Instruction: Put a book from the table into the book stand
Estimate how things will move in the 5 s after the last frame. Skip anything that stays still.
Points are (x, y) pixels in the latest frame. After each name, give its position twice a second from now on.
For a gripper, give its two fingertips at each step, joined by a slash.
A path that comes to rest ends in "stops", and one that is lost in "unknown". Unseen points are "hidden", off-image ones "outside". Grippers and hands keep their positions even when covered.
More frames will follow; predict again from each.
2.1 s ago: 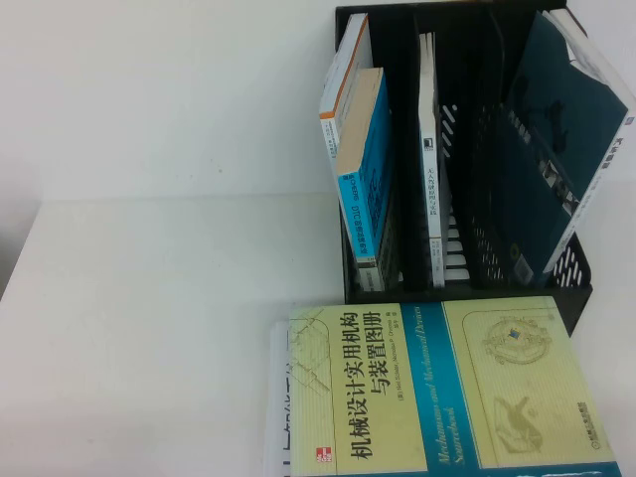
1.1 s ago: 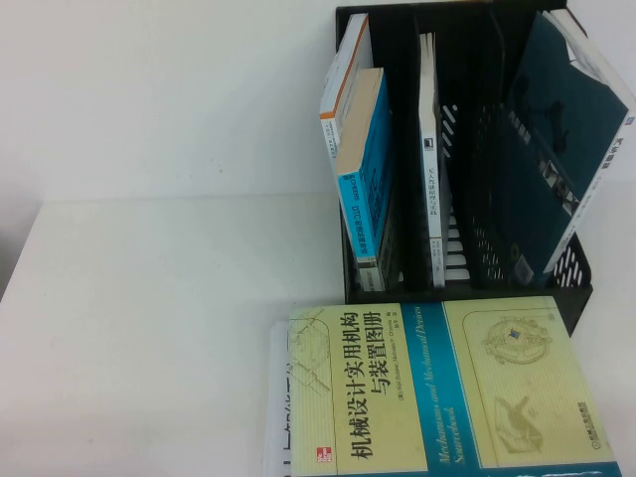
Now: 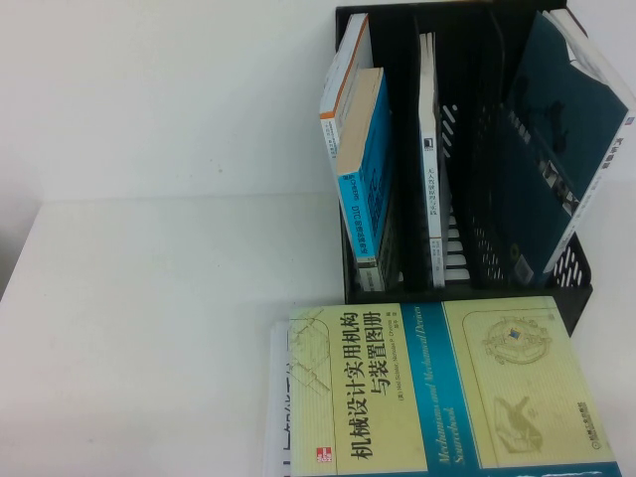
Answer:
robot's left gripper: outside outside outside outside outside outside outside (127, 407)/(127, 407) (153, 376)/(154, 375) (171, 360)/(199, 322) (191, 341)/(211, 302)
robot's right gripper: outside outside outside outside outside outside outside outside (608, 414)/(609, 414) (566, 390)/(567, 390) (617, 387)/(618, 387)

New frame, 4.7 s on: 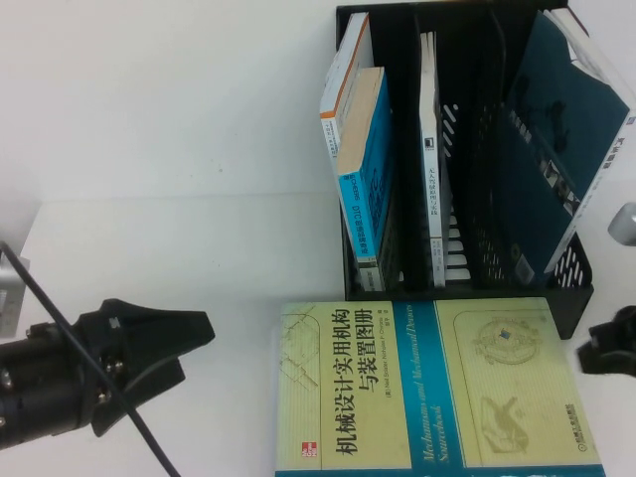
yellow-green book with teal stripe: (427, 391) (427, 391) (401, 391) (374, 391) (365, 392) (346, 391) (319, 389) (292, 388) (278, 366) (247, 309) (277, 220)
robot's left gripper: (188, 363)/(210, 324) (191, 328)/(211, 290) (183, 330)/(201, 288) (159, 359)/(169, 316) (184, 400)/(194, 357) (273, 434)/(287, 390) (281, 438)/(294, 406) (222, 403)/(231, 377) (207, 352)/(215, 325) (176, 278)/(185, 266) (201, 217)/(213, 207)
robot's right gripper: (581, 363)/(582, 363) (605, 404)/(606, 404) (532, 419)/(533, 419) (516, 408)/(517, 407) (513, 407)/(514, 407) (504, 409)/(505, 408) (481, 402)/(482, 401) (478, 417)/(479, 416) (538, 387)/(538, 387) outside outside

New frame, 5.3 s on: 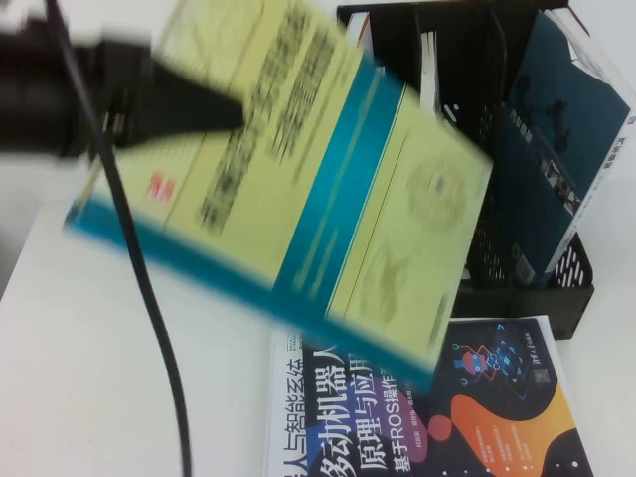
yellow-green book with teal stripe: (295, 167) (417, 101) (414, 84) (430, 116) (441, 138) (447, 149) (451, 146) stops
robot's left gripper: (225, 109)/(241, 98) (349, 6)/outside outside (420, 35)/(445, 30) (437, 89)/(459, 85) (442, 61)/(481, 61) outside outside (364, 164)/(364, 164) (348, 178)/(349, 178) (253, 140)/(253, 141)

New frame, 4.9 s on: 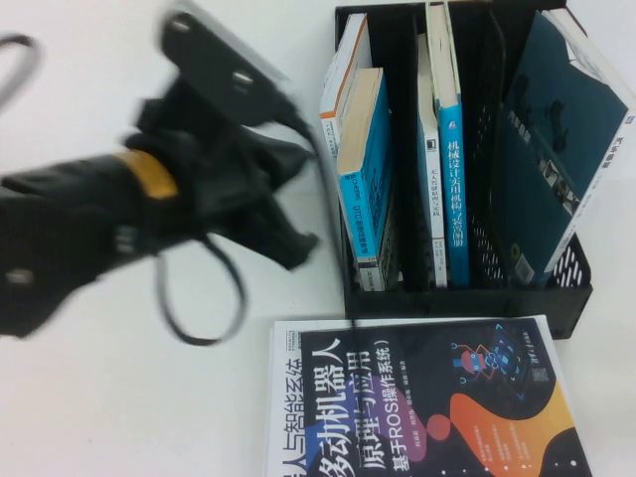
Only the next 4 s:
robot's left gripper: (299, 158)/(299, 158) (64, 200)/(64, 200) outside outside outside outside outside outside outside

